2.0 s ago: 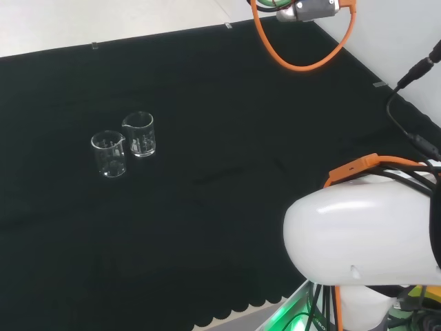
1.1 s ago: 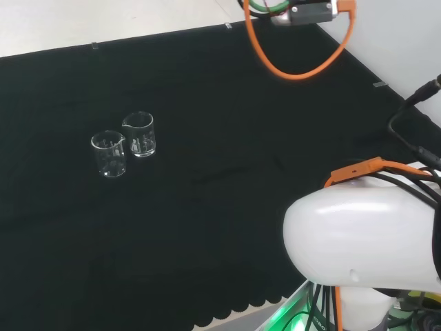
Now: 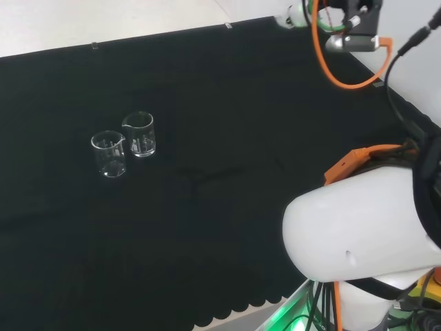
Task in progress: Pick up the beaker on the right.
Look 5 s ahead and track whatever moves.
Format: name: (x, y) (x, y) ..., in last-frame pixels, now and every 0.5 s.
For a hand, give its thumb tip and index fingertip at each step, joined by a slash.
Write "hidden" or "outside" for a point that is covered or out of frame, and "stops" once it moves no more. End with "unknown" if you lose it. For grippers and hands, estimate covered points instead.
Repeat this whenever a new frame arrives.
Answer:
black and white robot hand: (277, 19)/(289, 0) (251, 42)/(263, 17) (232, 64)/(241, 35) (220, 73)/(228, 40) (202, 85)/(208, 52) (184, 102)/(186, 71) (175, 114)/(174, 81) (165, 123)/(161, 89) (158, 132)/(153, 99) (152, 133)/(145, 100) (145, 134)/(138, 101)

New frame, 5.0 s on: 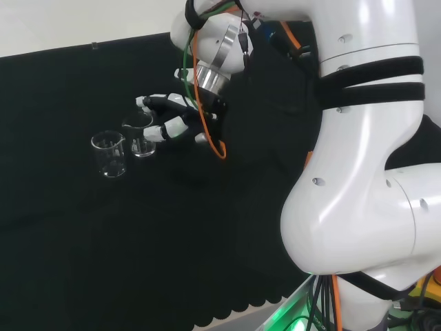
clear glass beaker: (140, 134) (140, 134) (140, 134) (140, 134) (140, 134) (140, 134) (140, 134) (139, 134) (136, 136) (141, 131) (148, 124)
black and white robot hand: (145, 134)/(138, 101) (143, 135)/(134, 104) (139, 134)/(131, 105) (138, 135)/(128, 107) (137, 138)/(127, 109) (136, 139)/(126, 110) (135, 139)/(127, 110) (132, 140)/(125, 111) (127, 142)/(122, 119) (129, 137)/(127, 115) (133, 130)/(134, 108)

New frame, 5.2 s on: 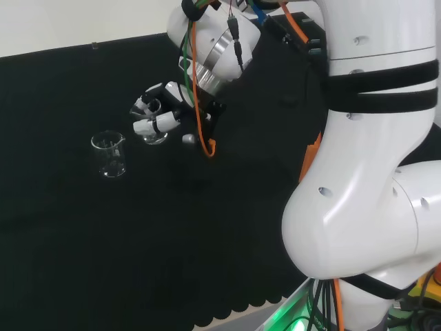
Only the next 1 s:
clear glass beaker: (151, 121) (153, 116) (154, 113)

